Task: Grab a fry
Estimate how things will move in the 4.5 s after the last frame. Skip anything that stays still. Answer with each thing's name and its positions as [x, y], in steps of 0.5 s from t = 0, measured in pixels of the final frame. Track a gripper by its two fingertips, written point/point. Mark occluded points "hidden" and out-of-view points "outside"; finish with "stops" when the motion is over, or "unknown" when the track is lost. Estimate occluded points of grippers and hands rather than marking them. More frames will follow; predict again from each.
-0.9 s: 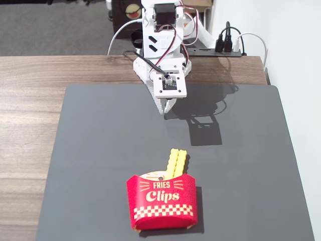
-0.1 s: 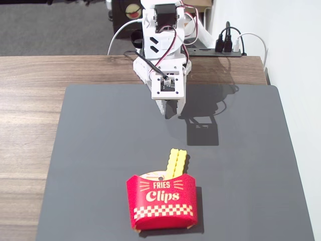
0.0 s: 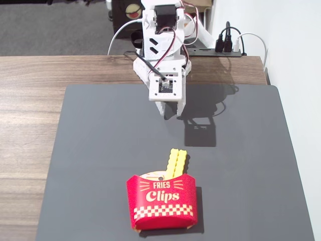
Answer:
yellow crinkle fry: [170, 175] [170, 175] [170, 175] [170, 175] [169, 175] [169, 175] [167, 175] [166, 166] [167, 145] [167, 125]
yellow crinkle fry: [178, 176] [178, 176] [178, 176] [178, 176] [177, 180] [177, 183] stops
gripper: [164, 115]/[174, 115] [162, 118]/[172, 119] [165, 130]/[175, 132] [167, 145]/[177, 146] [167, 154]/[178, 156] [168, 160]/[179, 161] [168, 159]/[172, 160] [169, 152]/[174, 152] [168, 128]/[173, 128] [166, 104]/[171, 104]

